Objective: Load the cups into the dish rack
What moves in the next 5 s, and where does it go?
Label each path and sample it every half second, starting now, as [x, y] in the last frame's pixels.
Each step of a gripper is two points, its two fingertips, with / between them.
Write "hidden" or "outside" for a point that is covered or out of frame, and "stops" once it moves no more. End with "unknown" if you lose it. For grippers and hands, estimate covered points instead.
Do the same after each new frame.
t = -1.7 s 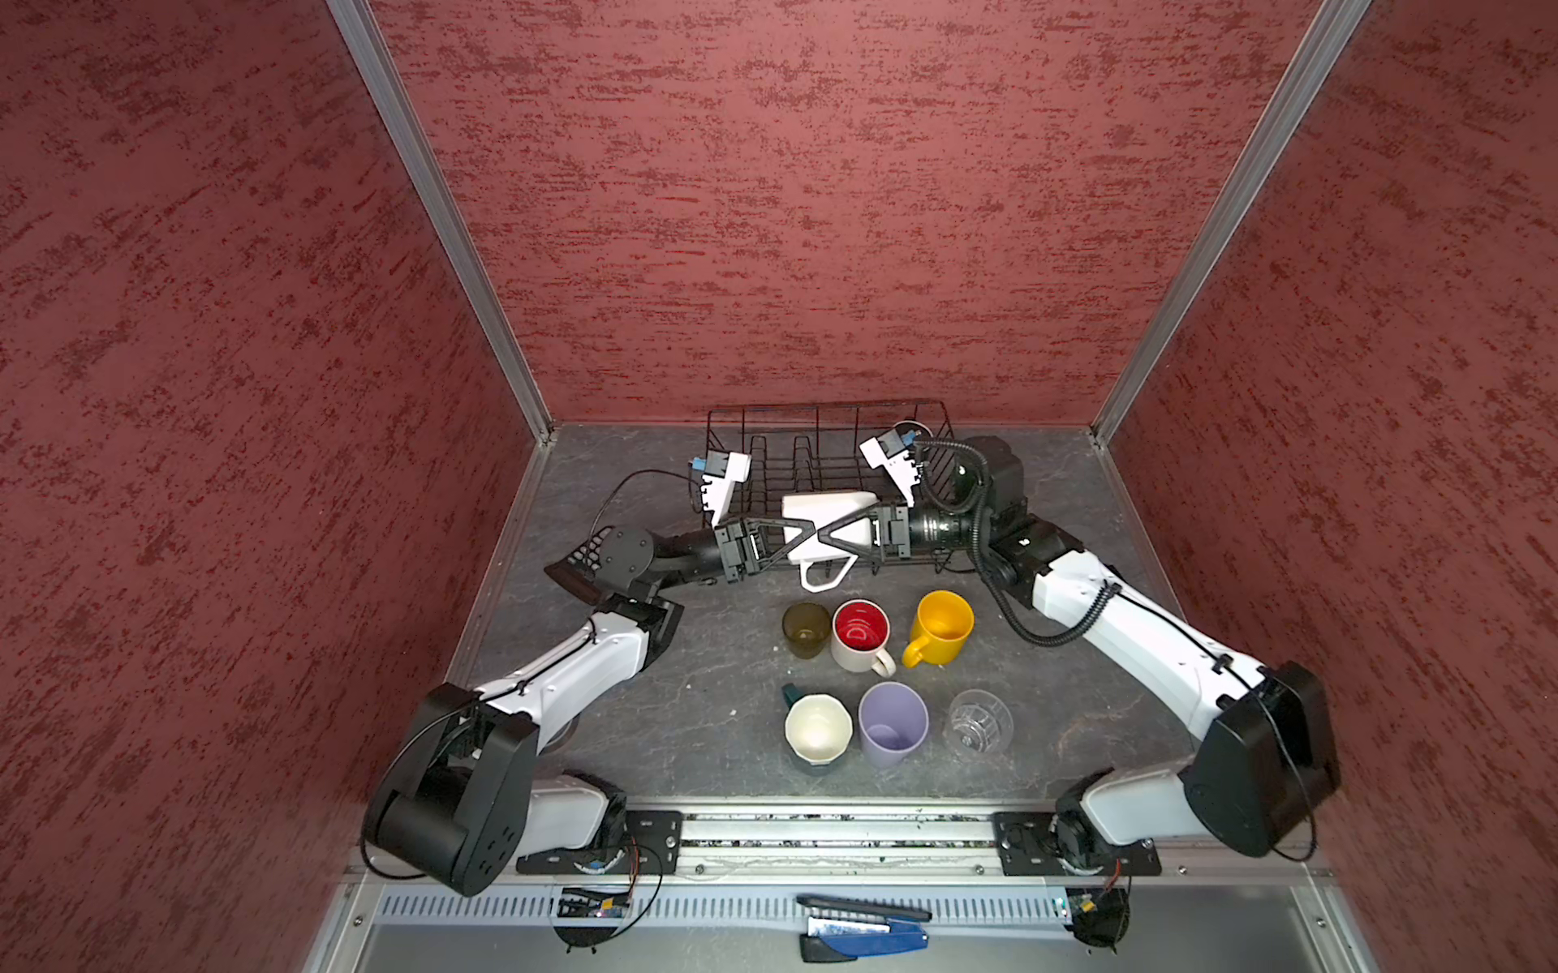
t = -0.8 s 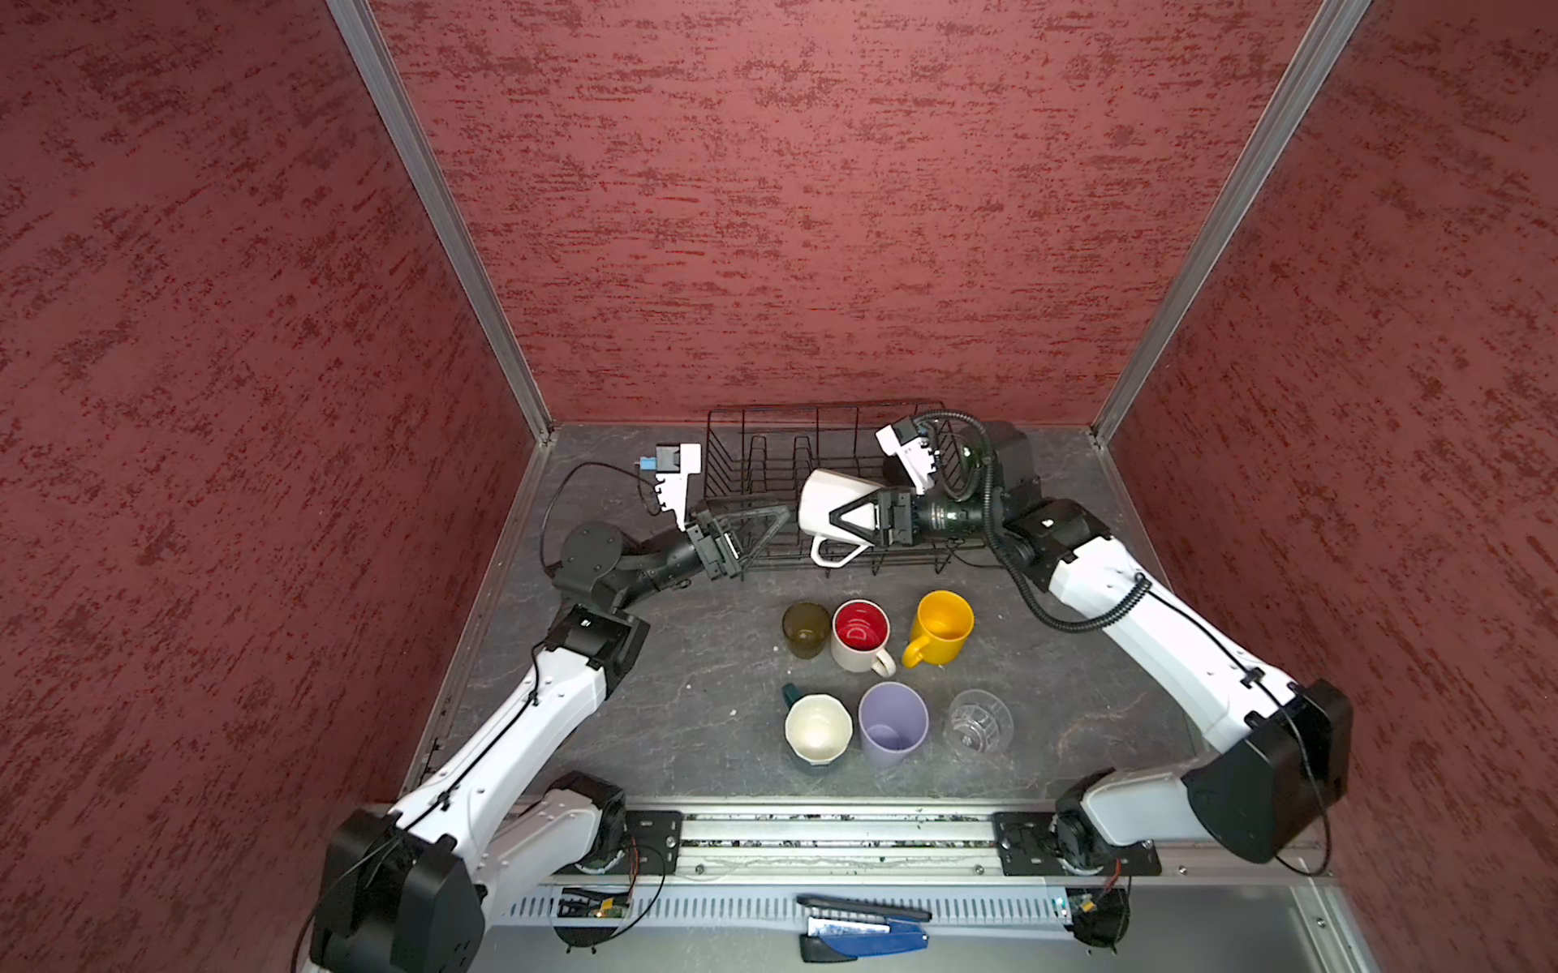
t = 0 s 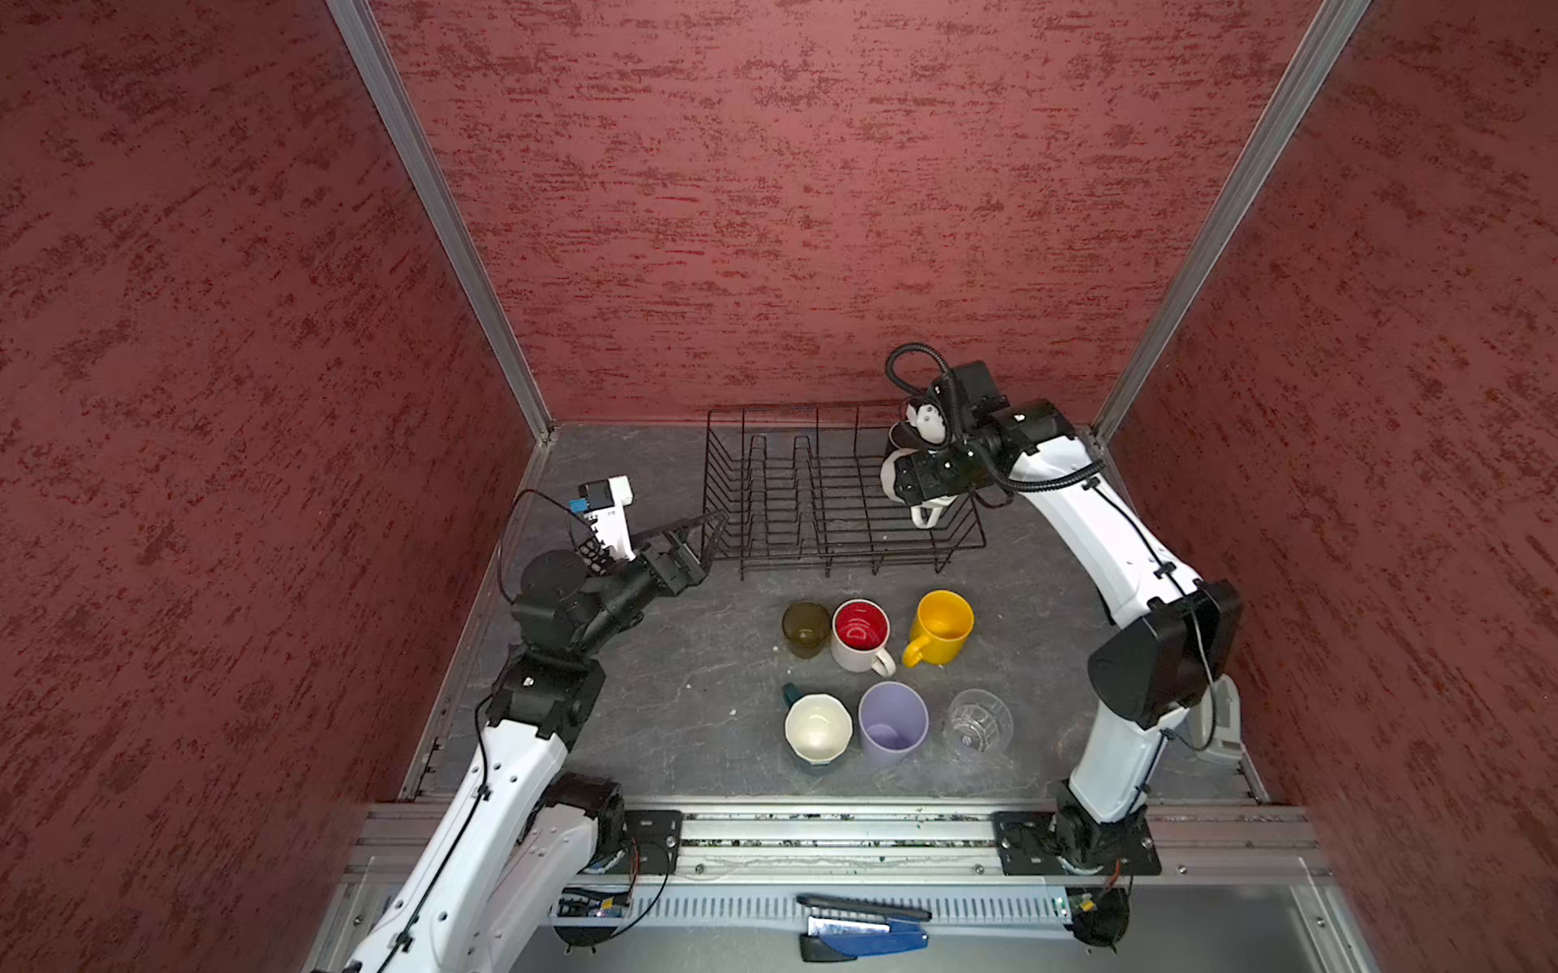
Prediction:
robot's left gripper: [690, 522]/[724, 515] [678, 530]/[712, 523] [680, 543]/[713, 533] [682, 547]/[713, 534] [683, 550]/[713, 536] [679, 557]/[710, 541] [670, 587]/[702, 566] [672, 637]/[704, 611] [713, 685]/[742, 672] [759, 716]/[800, 712] [770, 727]/[811, 725]
robot's right gripper: [900, 490]/[946, 478] [906, 493]/[949, 475] [902, 504]/[943, 484] [902, 522]/[940, 501] [900, 524]/[937, 503] [893, 518]/[939, 495] [895, 474]/[948, 459] [907, 473]/[960, 472] [904, 467]/[956, 466] [905, 480]/[957, 478] [912, 484]/[965, 481]

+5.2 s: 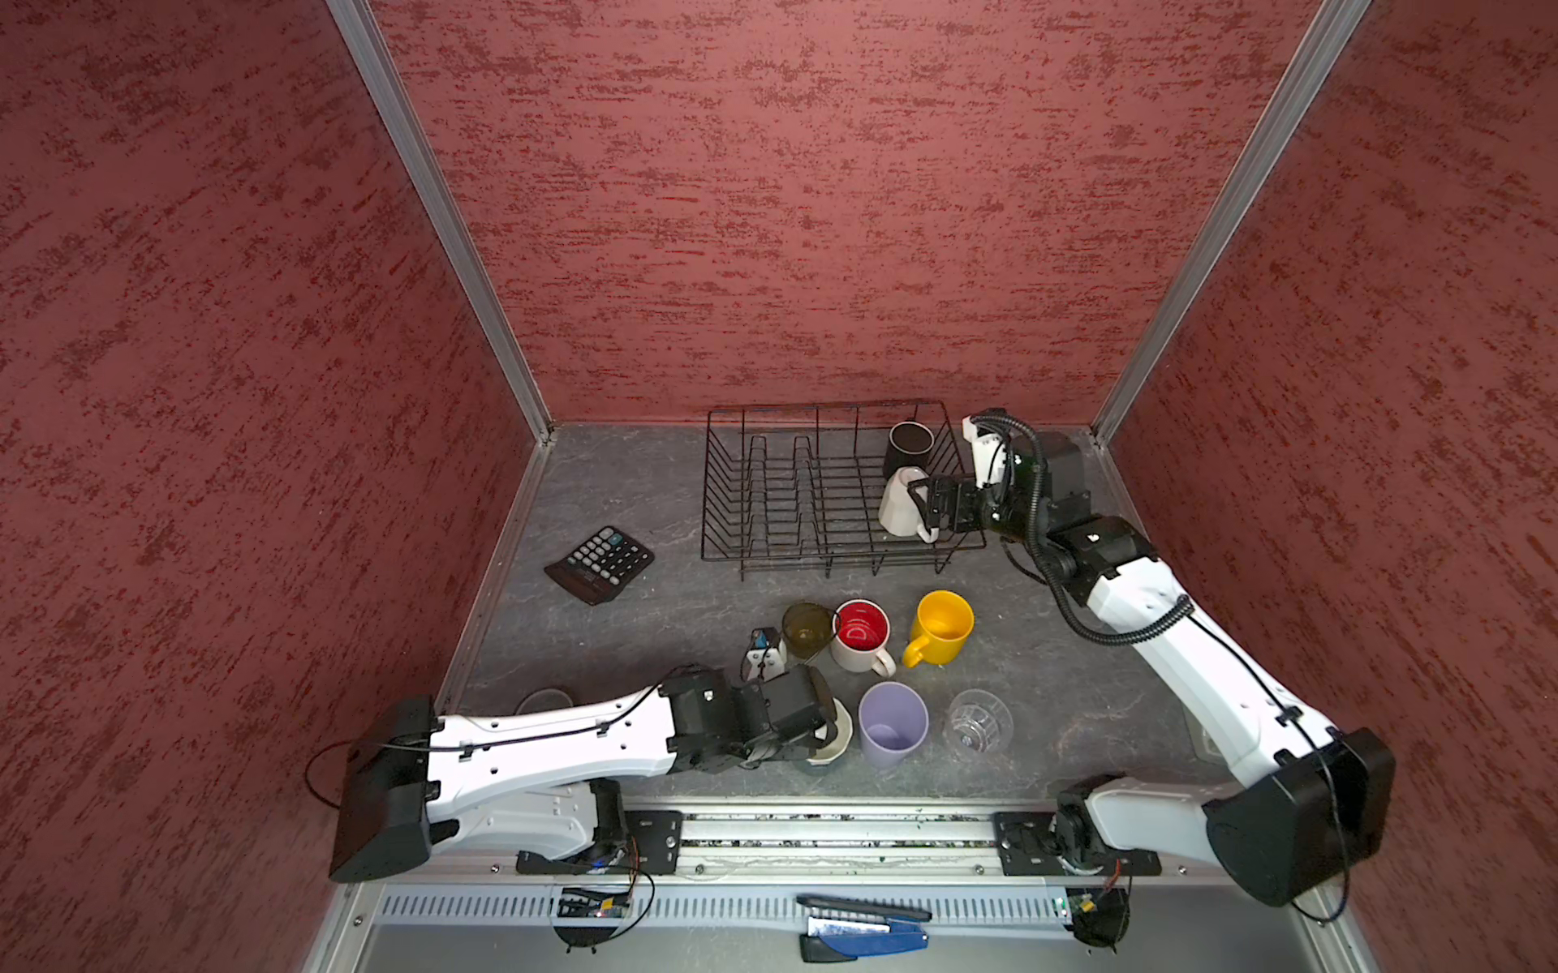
teal mug with cream interior: [818, 727] [818, 727] [804, 726] [790, 725] [765, 682] [762, 594] [785, 569] [800, 550] [805, 542] stops
robot's left gripper: [771, 729]/[811, 727] [780, 726]/[813, 724] [782, 727]/[799, 726] [779, 730]/[785, 730] [720, 688]/[725, 687] [741, 610]/[743, 608] [775, 569]/[776, 568] [782, 559]/[783, 558] [788, 554]/[789, 552] stops
robot's right gripper: [912, 486]/[965, 482] [911, 491]/[964, 487] [911, 492]/[964, 487] [908, 495]/[961, 490] [908, 478]/[948, 479] [887, 489]/[896, 484] [846, 533]/[845, 520] [826, 544]/[821, 528] [813, 542]/[812, 530] [811, 536]/[810, 524] [809, 530]/[811, 518]

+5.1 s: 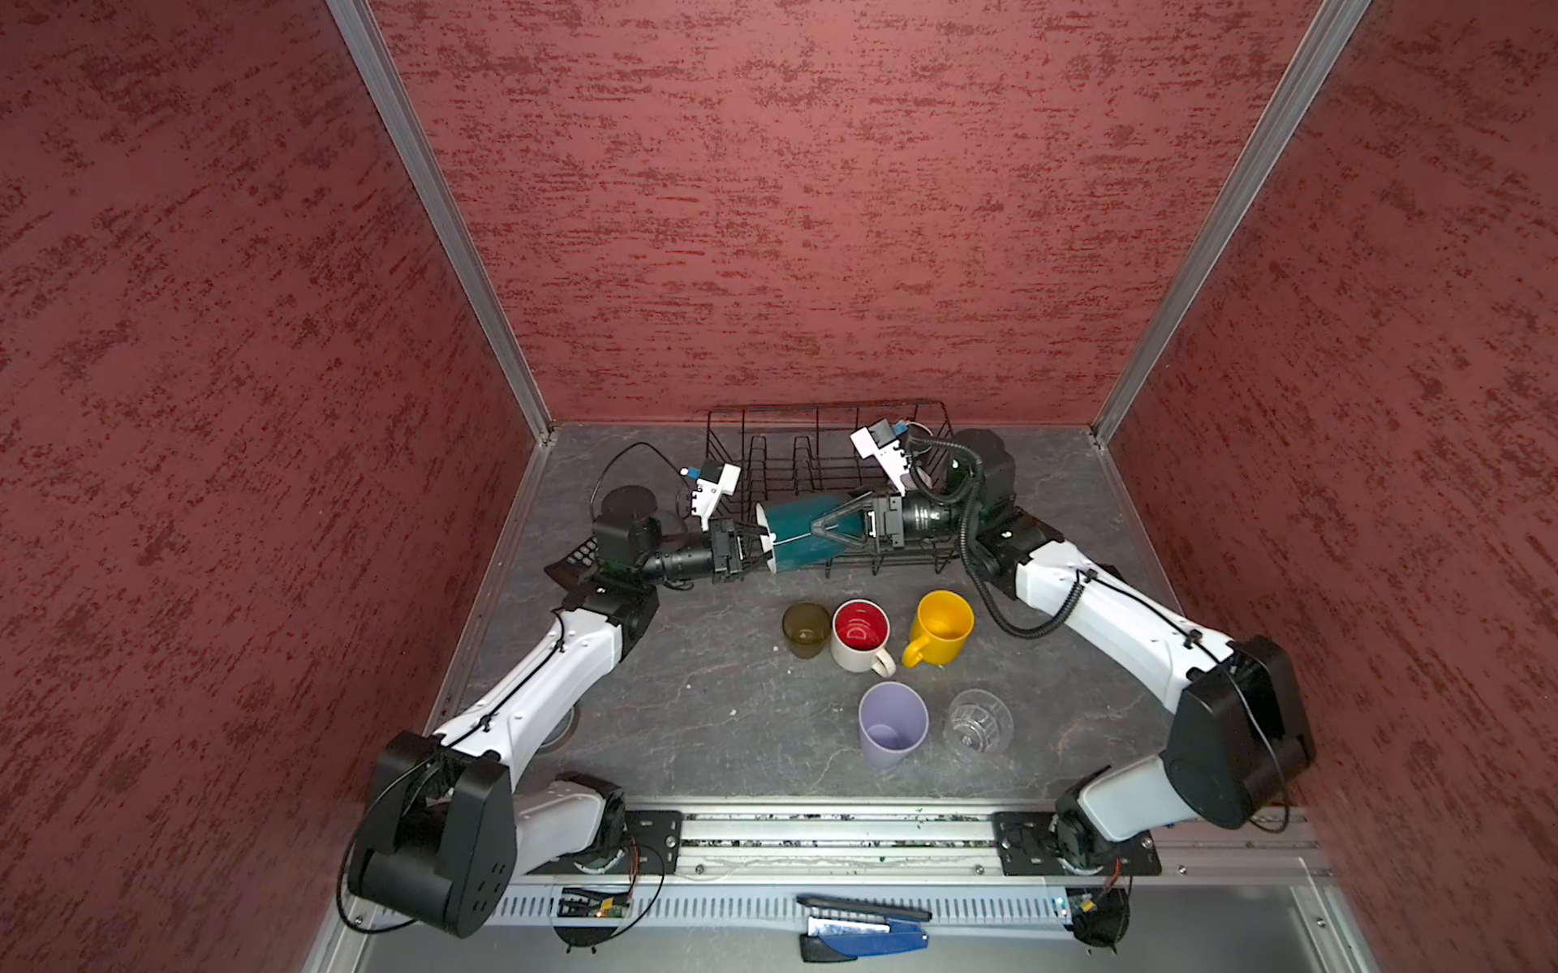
teal mug with cream interior: [813, 533] [818, 567] [808, 567] [811, 562] [815, 566] [823, 577] [826, 576] [828, 571] [828, 569] [827, 563] [822, 545]
robot's right gripper: [808, 528]/[811, 517] [801, 553]/[806, 548] [800, 568]/[804, 564] [805, 573]/[804, 567] [805, 572]/[804, 570] [805, 567]/[804, 568] [808, 574]/[808, 574] stops

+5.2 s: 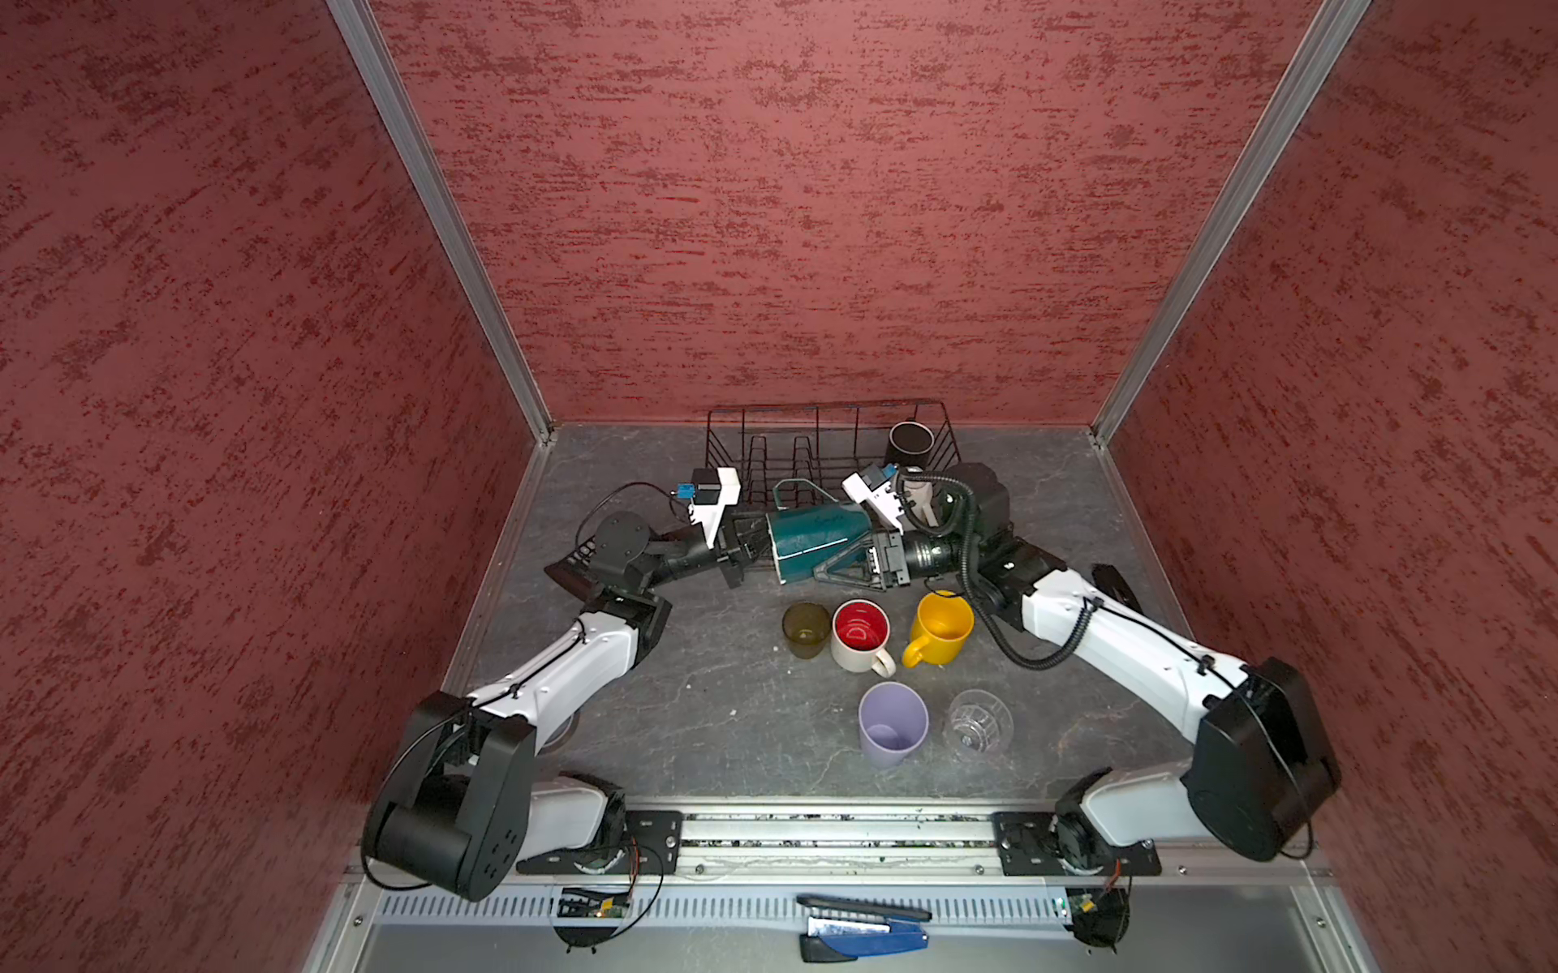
robot's right gripper: [814, 573]/[814, 573] [815, 563]/[814, 565] [815, 559]/[814, 561] [814, 553]/[814, 555] [816, 548]/[817, 551] [816, 550]/[818, 553] [817, 551]/[819, 553] [816, 557]/[819, 559] [825, 553]/[828, 555] [849, 549]/[849, 548] [845, 545]/[845, 544]

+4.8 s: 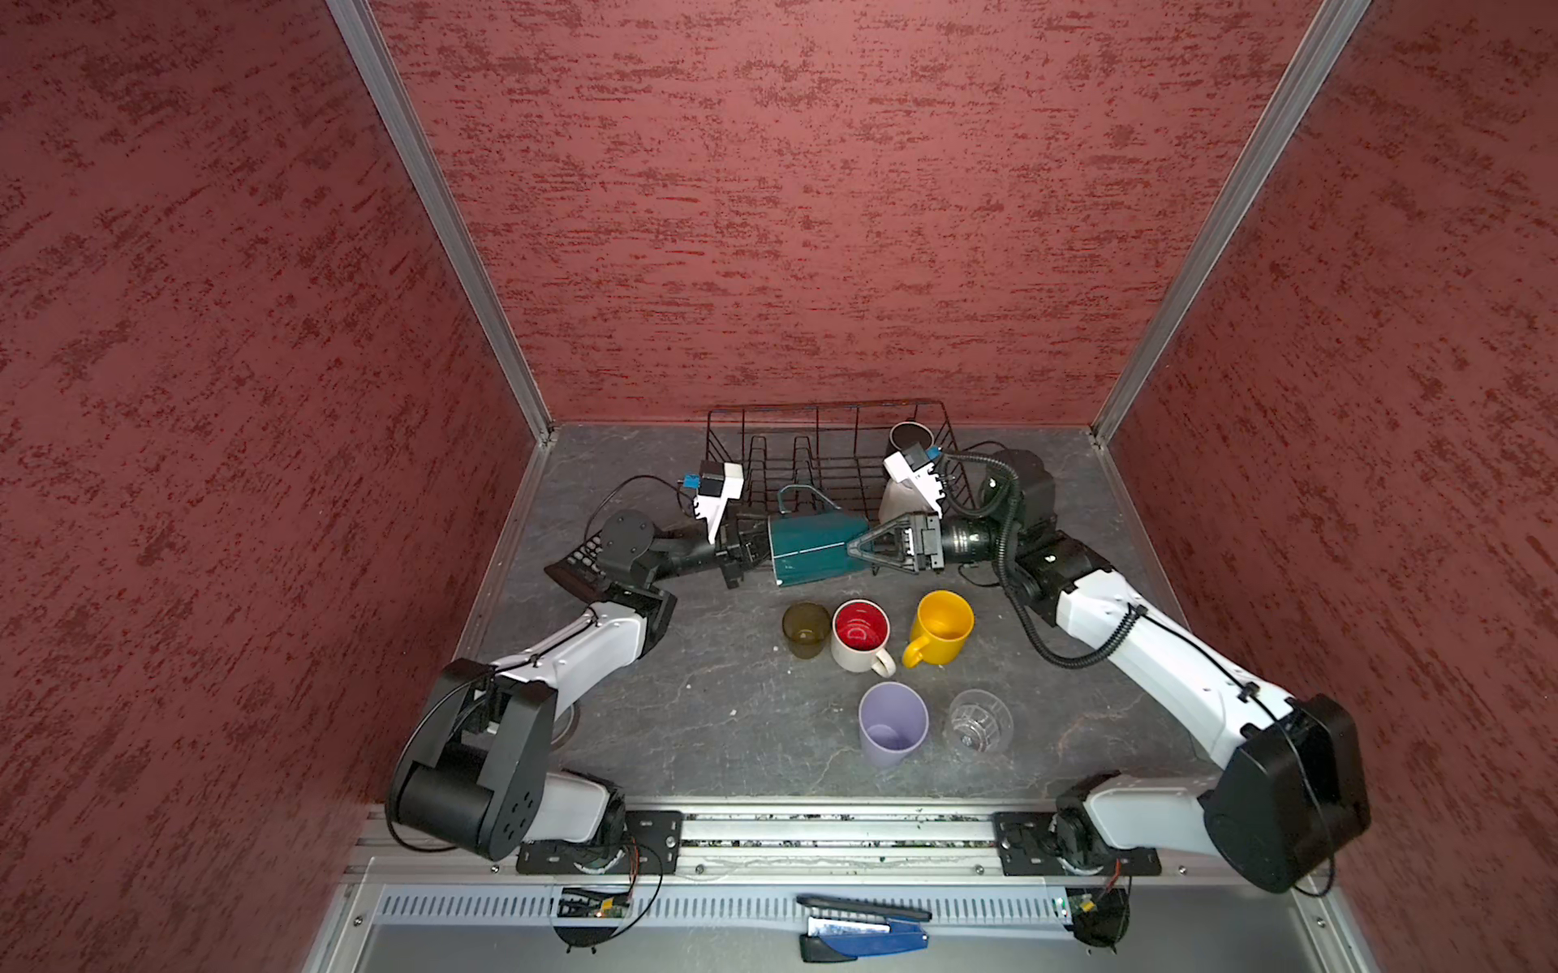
teal mug with cream interior: [820, 545] [828, 552] [830, 547] [828, 546] [826, 544] [818, 539] [822, 529] [832, 515] [842, 501] stops
robot's left gripper: [800, 523]/[801, 527] [809, 528]/[810, 532] [810, 525]/[811, 529] [811, 524]/[811, 528] [810, 522]/[811, 526] [804, 500]/[809, 519] [792, 487]/[802, 513] [751, 467]/[780, 498] [671, 458]/[719, 463] [621, 496]/[672, 485] [617, 527]/[668, 514]
robot's right gripper: [849, 547]/[849, 546] [836, 546]/[835, 545] [826, 550]/[825, 548] [820, 550]/[820, 550] [818, 548]/[818, 548] [811, 545]/[813, 545] [809, 533]/[813, 535] [815, 532]/[826, 536] [832, 504]/[858, 506] [841, 510]/[878, 507] [833, 495]/[872, 490]

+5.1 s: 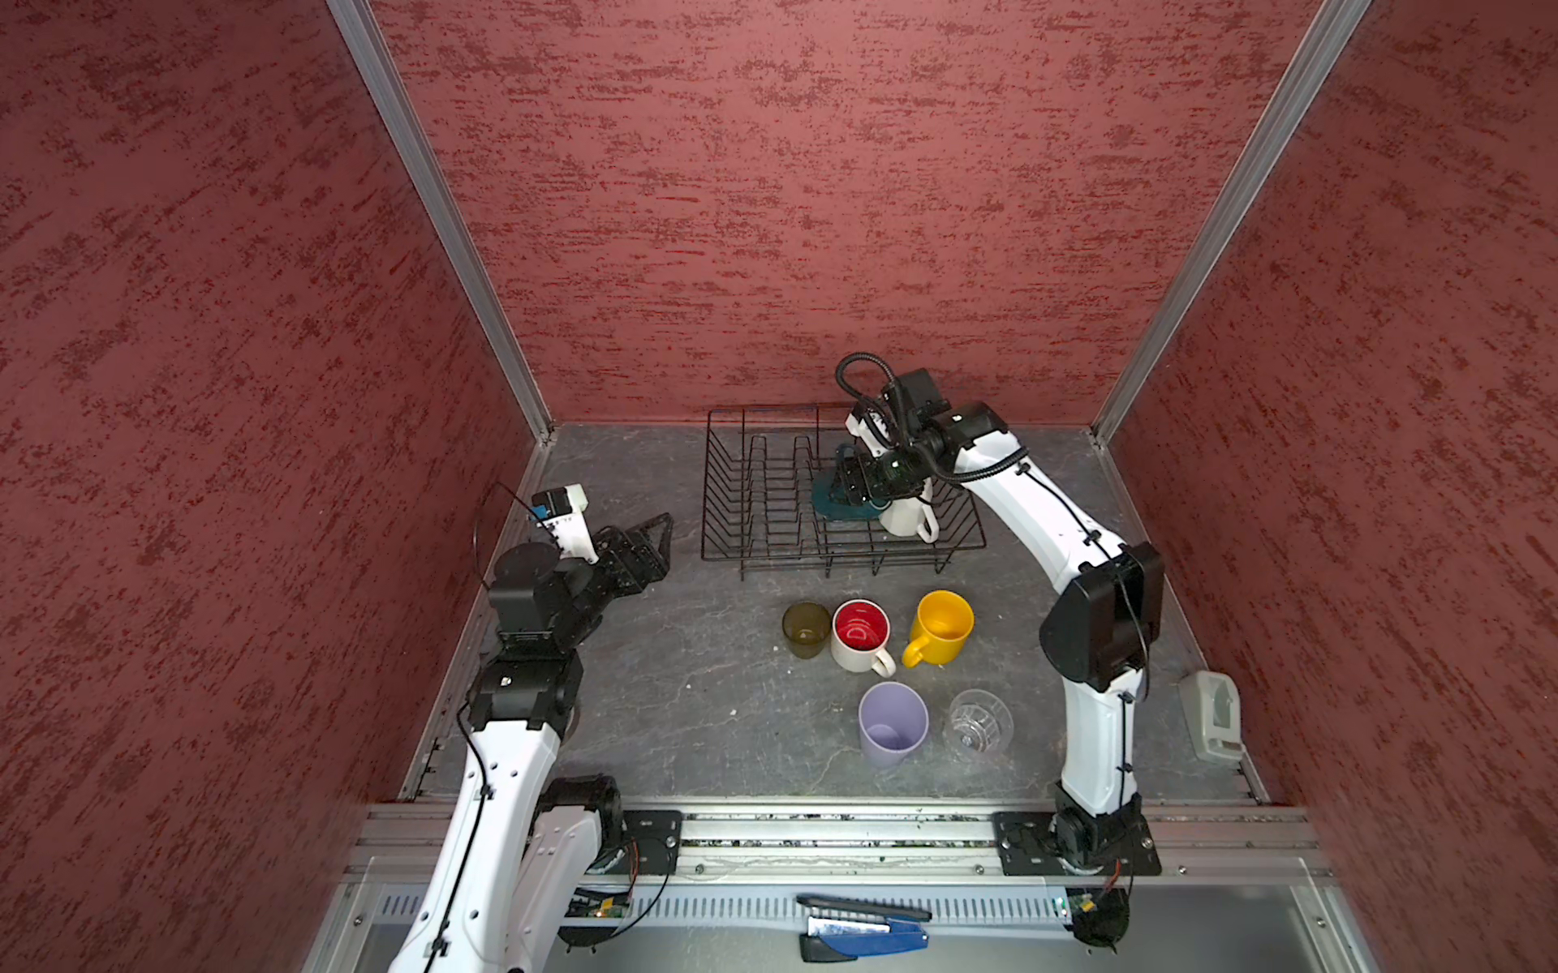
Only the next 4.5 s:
teal mug with cream interior: [850, 491] [830, 494] [820, 508] [818, 513] [818, 513] [823, 512] [850, 503] [864, 500] stops
robot's left gripper: [618, 531]/[669, 518] [618, 551]/[668, 537] [620, 562]/[668, 546] [623, 577]/[668, 558] [624, 588]/[669, 568] [625, 589]/[669, 568] [625, 589]/[669, 568] [628, 587]/[668, 566] [762, 509]/[796, 497] [828, 503]/[855, 492]
robot's right gripper: [832, 496]/[871, 491] [813, 500]/[852, 492] [805, 521]/[844, 508] [800, 521]/[842, 507] [793, 513]/[838, 497] [791, 494]/[839, 481] [815, 471]/[867, 462] [845, 477]/[896, 470] [916, 460]/[967, 466] [934, 490]/[982, 496]

